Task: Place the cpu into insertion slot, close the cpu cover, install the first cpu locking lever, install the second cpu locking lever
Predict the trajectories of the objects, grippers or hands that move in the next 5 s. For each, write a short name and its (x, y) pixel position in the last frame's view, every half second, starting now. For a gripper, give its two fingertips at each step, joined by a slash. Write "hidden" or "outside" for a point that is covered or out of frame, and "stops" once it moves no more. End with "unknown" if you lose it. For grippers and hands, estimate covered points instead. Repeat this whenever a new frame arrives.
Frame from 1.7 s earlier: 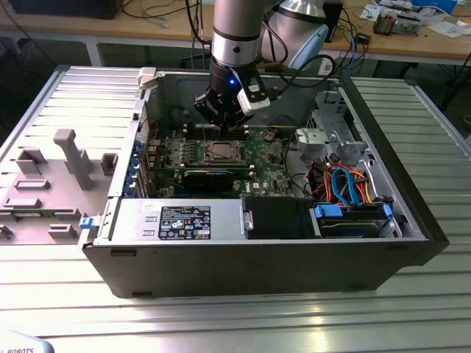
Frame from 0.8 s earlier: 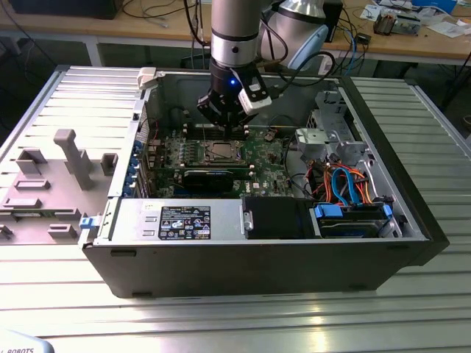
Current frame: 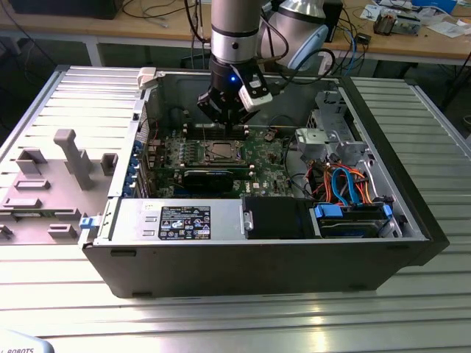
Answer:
gripper: (229, 138)/(228, 138) (229, 134)/(228, 134) (229, 131)/(229, 131) (228, 131)/(227, 131) (224, 131)/(224, 131) (220, 131)/(220, 131) (218, 131)/(217, 131) (215, 131)/(214, 131) (207, 131)/(206, 131) (203, 131)/(203, 131) (200, 131)/(200, 131)

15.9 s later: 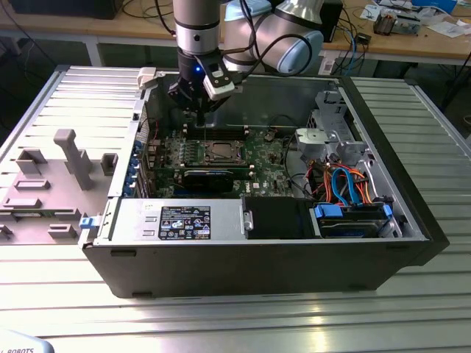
metal cpu locking lever: (205, 133) (205, 133) (206, 133) (209, 133) (216, 134) stops

